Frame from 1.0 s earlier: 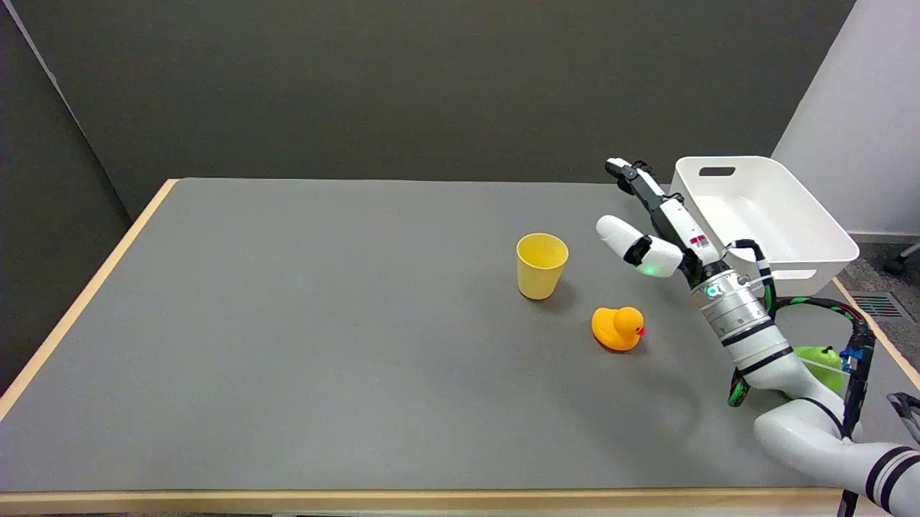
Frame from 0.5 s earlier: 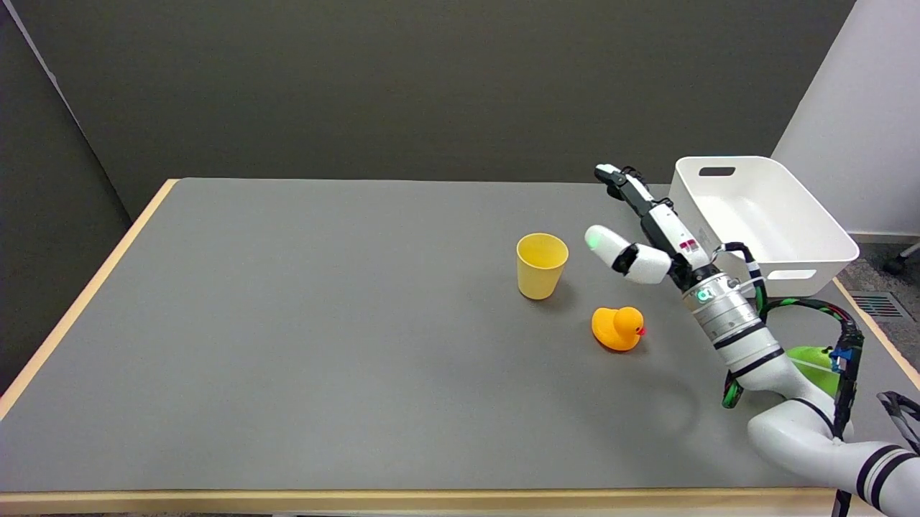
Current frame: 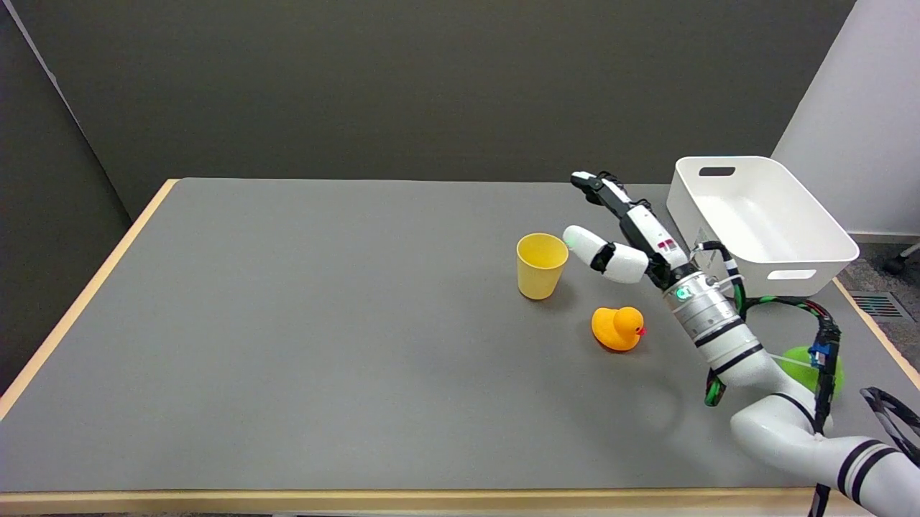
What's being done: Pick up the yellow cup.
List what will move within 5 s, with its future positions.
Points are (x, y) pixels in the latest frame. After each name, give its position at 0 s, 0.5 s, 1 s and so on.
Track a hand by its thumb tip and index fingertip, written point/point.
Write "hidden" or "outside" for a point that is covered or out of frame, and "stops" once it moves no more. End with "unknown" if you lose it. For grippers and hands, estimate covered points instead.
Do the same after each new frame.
five-fingered robot hand: (566, 233)/(572, 178) (541, 233)/(548, 179) (529, 247)/(539, 191) (530, 238)/(538, 188) (536, 225)/(536, 184) (541, 230)/(539, 188) (547, 235)/(543, 193) (543, 236)/(538, 195) (543, 245)/(540, 208) (545, 253)/(545, 224) (555, 239)/(547, 228)

